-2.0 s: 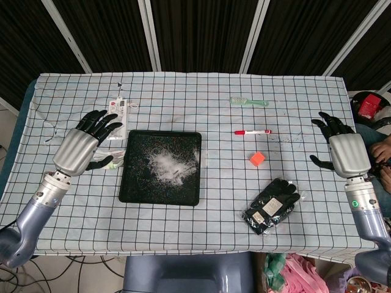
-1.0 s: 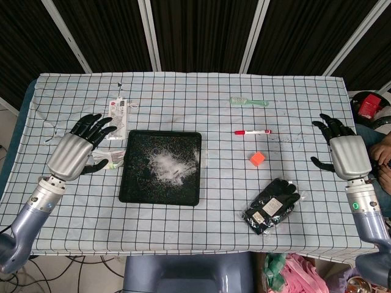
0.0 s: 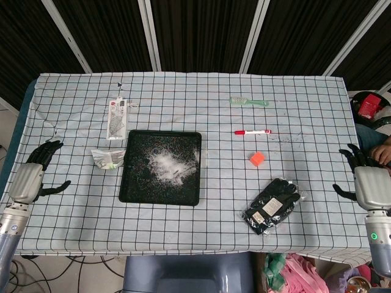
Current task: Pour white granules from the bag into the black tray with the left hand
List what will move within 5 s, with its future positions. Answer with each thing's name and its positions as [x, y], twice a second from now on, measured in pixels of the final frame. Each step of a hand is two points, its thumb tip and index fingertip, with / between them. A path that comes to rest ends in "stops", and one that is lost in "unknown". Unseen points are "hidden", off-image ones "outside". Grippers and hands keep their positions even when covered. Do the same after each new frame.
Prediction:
white and green plastic bag: [108, 159] [108, 159] [108, 159] [108, 159] [110, 159] [109, 157] [107, 154] [107, 148] [131, 144] [144, 148] [138, 149]
left robot hand: [70, 181]/[63, 144] [71, 182]/[60, 144] [93, 178]/[86, 142] [111, 174]/[108, 141] [116, 169]/[116, 144] [113, 163]/[114, 146] [110, 159]/[112, 144] [110, 153]/[112, 137] [131, 152]/[129, 132] [138, 153]/[139, 137] [133, 154]/[136, 136]
right robot hand: [334, 185]/[340, 150] [338, 207]/[346, 175] [339, 211]/[349, 179] [340, 212]/[350, 179] [338, 212]/[347, 179] [337, 212]/[346, 180] [338, 213]/[348, 180] [342, 212]/[353, 179] [344, 211]/[355, 178] stops

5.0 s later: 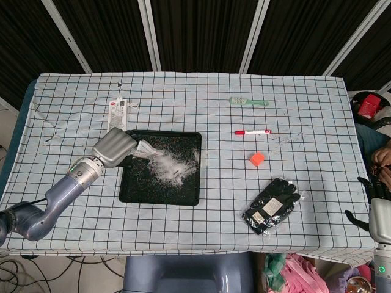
white and green plastic bag: [138, 149] [134, 148] [134, 149] [135, 151] [139, 145] [131, 140] [107, 143] [91, 152] [92, 154] [101, 155] [103, 157]
left robot hand: [133, 154]/[136, 136] [128, 154]/[134, 134] [128, 155]/[134, 136] [130, 156]/[135, 138] [133, 151]/[134, 132] [131, 146]/[130, 127] [111, 147]/[111, 129] [96, 154]/[93, 141] [97, 158]/[95, 145] [106, 158]/[104, 145] [108, 160]/[107, 147]
right robot hand: [345, 211]/[357, 178] [346, 211]/[359, 178] [346, 211]/[359, 178] [347, 211]/[360, 178] [347, 211]/[359, 178] [347, 211]/[360, 178] [348, 211]/[361, 178] [350, 211]/[363, 178] [351, 211]/[365, 178] stops

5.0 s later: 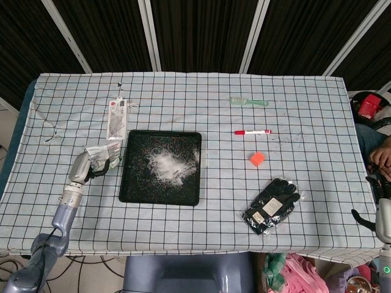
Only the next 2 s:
left robot hand: [108, 160]/[107, 147] [112, 163]/[112, 147] [104, 168]/[102, 145] [85, 173]/[82, 146] [51, 184]/[52, 155]

